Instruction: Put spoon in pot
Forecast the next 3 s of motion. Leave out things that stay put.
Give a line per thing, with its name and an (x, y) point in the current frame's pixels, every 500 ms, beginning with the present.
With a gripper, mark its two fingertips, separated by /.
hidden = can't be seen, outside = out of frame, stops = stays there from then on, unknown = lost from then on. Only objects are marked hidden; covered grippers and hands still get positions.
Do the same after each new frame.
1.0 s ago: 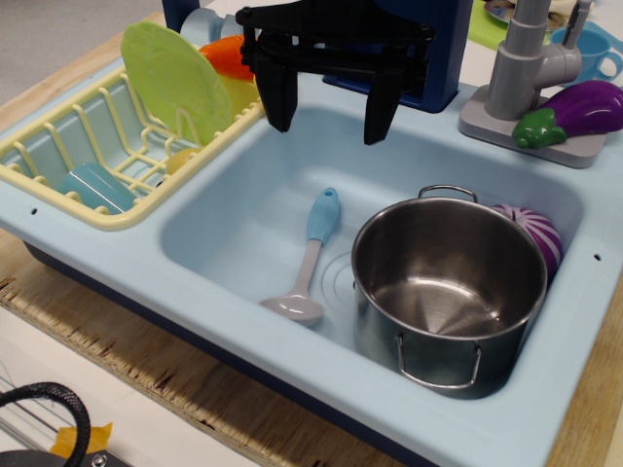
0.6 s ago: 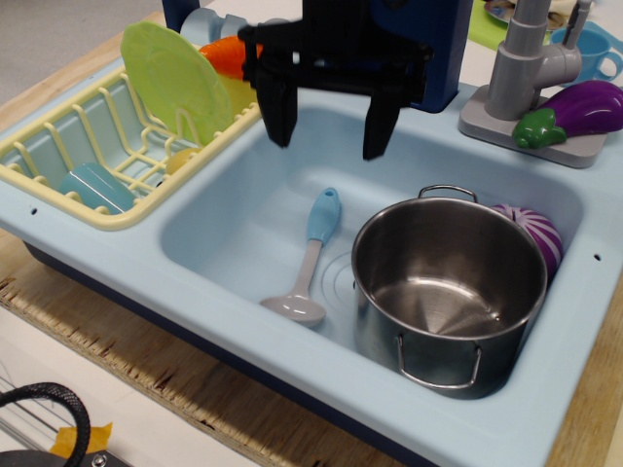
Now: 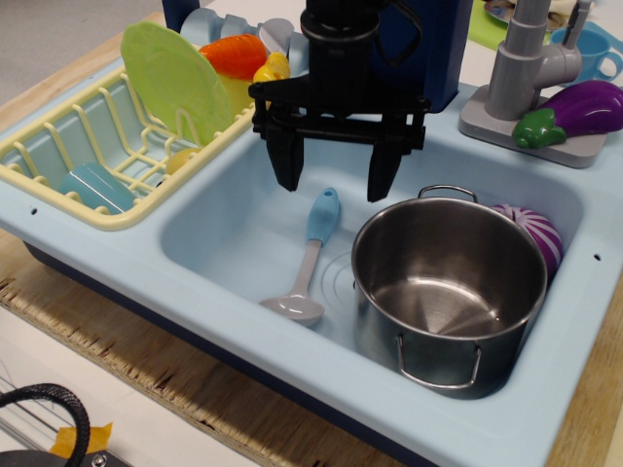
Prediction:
gray spoon with blue handle: (308, 260) (307, 260) (307, 261) (309, 244) (302, 192) (356, 174) (411, 156)
black robot gripper: (291, 190)/(375, 200) (286, 215)/(362, 227) (292, 234)/(340, 243) (302, 216)/(338, 222) (293, 149)/(335, 158) (342, 121)/(389, 128) (390, 93)/(444, 99)

